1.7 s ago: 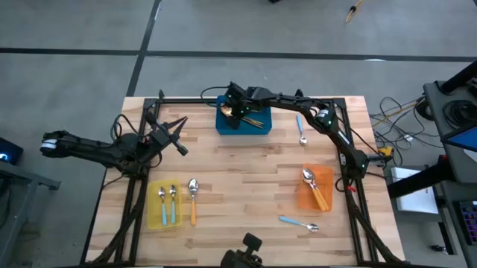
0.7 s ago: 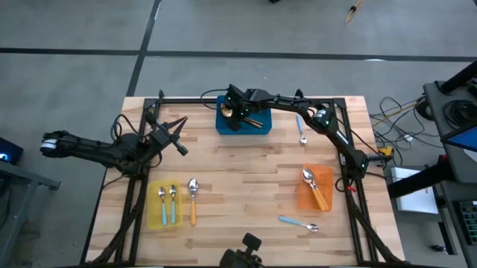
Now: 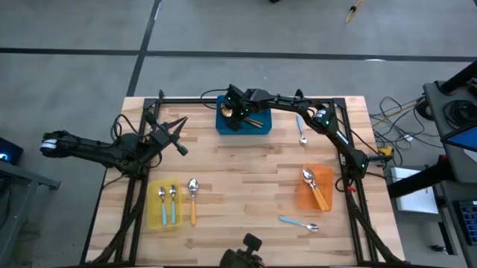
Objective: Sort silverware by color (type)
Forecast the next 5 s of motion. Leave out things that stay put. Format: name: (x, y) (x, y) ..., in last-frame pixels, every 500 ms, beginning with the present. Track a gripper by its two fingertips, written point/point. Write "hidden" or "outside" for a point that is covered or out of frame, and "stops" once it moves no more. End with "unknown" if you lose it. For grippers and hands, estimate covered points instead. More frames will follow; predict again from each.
robot's left gripper: (187, 117)/(187, 117) (187, 117)/(187, 117) (187, 117)/(187, 117) (187, 117)/(187, 117) (187, 117)/(187, 117) (187, 117)/(187, 117) (196, 129)/(196, 129) (205, 141)/(205, 141) stops
robot's right gripper: (235, 116)/(236, 116) (236, 116)/(237, 113) (232, 112)/(234, 109) (226, 116)/(228, 113) (220, 140)/(221, 136) (221, 154)/(222, 151) (216, 156)/(217, 153) (217, 166)/(217, 163) (227, 166)/(227, 163) (246, 143)/(247, 140) (262, 123)/(264, 121)

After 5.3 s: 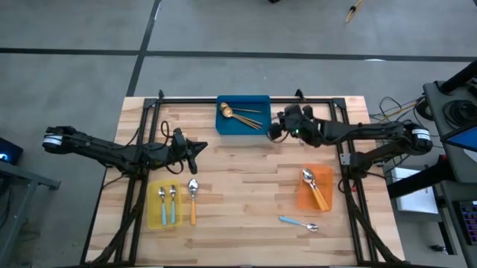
blue-handled spoon: (300, 130) (300, 130) (300, 130) (300, 130) (300, 130) (300, 128) (300, 125) (299, 122) (287, 126) (257, 142) (233, 148)
robot's left gripper: (207, 143)/(207, 143) (207, 143)/(207, 143) (207, 143)/(207, 143) (207, 143)/(207, 143) (207, 143)/(207, 143) (207, 143)/(207, 143) (207, 143)/(207, 143) (207, 143)/(207, 143) (208, 141)/(208, 141) (209, 142)/(210, 144) (210, 149)/(212, 158)
robot's right gripper: (277, 114)/(278, 113) (292, 115)/(293, 115) (293, 116)/(294, 116) (291, 115)/(294, 115) (291, 121)/(299, 120) (296, 128)/(303, 127) (299, 131)/(300, 131) (301, 121)/(301, 121) (279, 114)/(279, 113) (250, 140)/(250, 139) (230, 147)/(230, 146)

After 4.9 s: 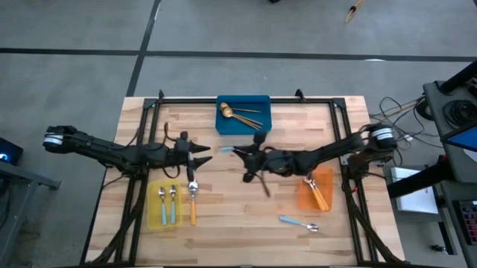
blue-handled spoon: (234, 149) (227, 144) (220, 149) (218, 151) (218, 151) (218, 150) (213, 145) (208, 145) (207, 156) (211, 155) (217, 149)
robot's left gripper: (211, 148)/(212, 156) (205, 154)/(208, 163) (207, 151)/(211, 159) (214, 155)/(217, 161) (217, 158)/(217, 158) (217, 157)/(218, 157) (215, 151)/(216, 152) (211, 153)/(211, 154) (214, 161)/(214, 161) stops
robot's right gripper: (233, 149)/(233, 148) (227, 144)/(227, 143) (219, 148)/(218, 148) (217, 152)/(216, 152) (218, 152)/(217, 152) (220, 149)/(217, 147) (226, 140)/(226, 135) (229, 148)/(230, 144) (216, 159)/(216, 149) (204, 160)/(204, 154) (203, 157)/(203, 156)

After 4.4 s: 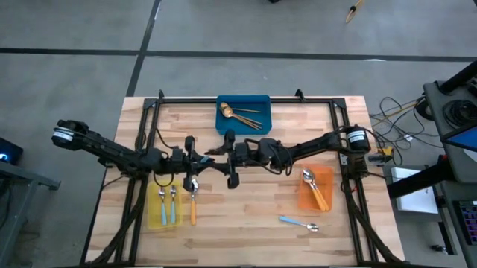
blue-handled spoon: (209, 156) (216, 150) (222, 145) (228, 139) (228, 139) (229, 139) (229, 140) (225, 139) (209, 145) (182, 175) (169, 198)
robot's left gripper: (215, 161)/(215, 161) (215, 161)/(215, 161) (214, 151)/(215, 160) (210, 138)/(214, 148) (223, 133)/(228, 142) (227, 131)/(232, 138) (230, 135)/(230, 135) (229, 133)/(229, 133) (213, 140)/(213, 140) (187, 174)/(187, 174) (168, 192)/(168, 192)
robot's right gripper: (205, 163)/(204, 154) (204, 156)/(204, 155) (209, 149)/(209, 149) (228, 136)/(229, 136) (228, 136)/(228, 135) (228, 137)/(228, 137) (227, 138)/(228, 137) (227, 140)/(230, 135) (231, 141)/(235, 135) (236, 137)/(239, 131) (237, 131)/(240, 125)

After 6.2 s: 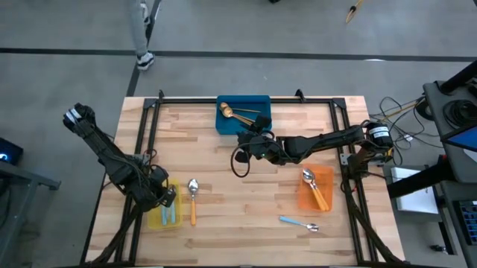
blue-handled spoon: (165, 203) (165, 204) (166, 203) (166, 203) (166, 203) (167, 204) (167, 204) (168, 204) (170, 199) (184, 188) (198, 195)
robot's left gripper: (170, 197)/(170, 197) (169, 197)/(169, 197) (168, 197)/(170, 198) (169, 198)/(170, 199) (164, 202)/(168, 204) (164, 200)/(169, 204) (165, 201)/(169, 204) (166, 203)/(167, 204) (162, 200)/(162, 200) (183, 191)/(183, 191) (201, 196)/(201, 197)
robot's right gripper: (237, 131)/(240, 125) (237, 131)/(240, 125) (237, 131)/(240, 125) (238, 132)/(241, 126) (239, 128)/(242, 122) (240, 125)/(243, 119) (240, 125)/(243, 119) (240, 125)/(243, 119) (240, 125)/(243, 119) (230, 143)/(231, 137) (221, 169)/(218, 161)

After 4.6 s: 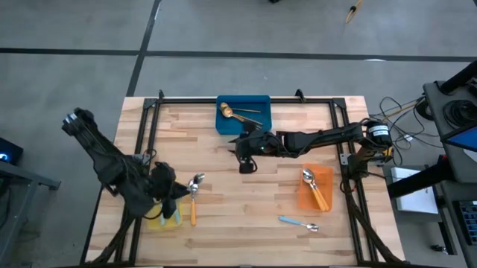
blue-handled spoon: (189, 186) (200, 197) (221, 188) (226, 191) (230, 189) (232, 191) (232, 167) (235, 151) stops
robot's left gripper: (189, 190)/(189, 191) (203, 199)/(203, 200) (221, 188)/(221, 189) (227, 190)/(226, 191) (231, 188)/(231, 189) (233, 188)/(233, 191) (225, 162)/(225, 169) (227, 157)/(229, 164) (233, 164)/(235, 171) (226, 160)/(230, 167) (221, 149)/(228, 156)
robot's right gripper: (229, 149)/(229, 142) (223, 177)/(220, 169) (229, 187)/(224, 180) (233, 193)/(228, 187) (232, 195)/(227, 190) (232, 196)/(232, 196) (224, 159)/(224, 158) (234, 147)/(234, 147) (237, 147)/(237, 147) (233, 144)/(233, 144) (234, 148)/(234, 148)

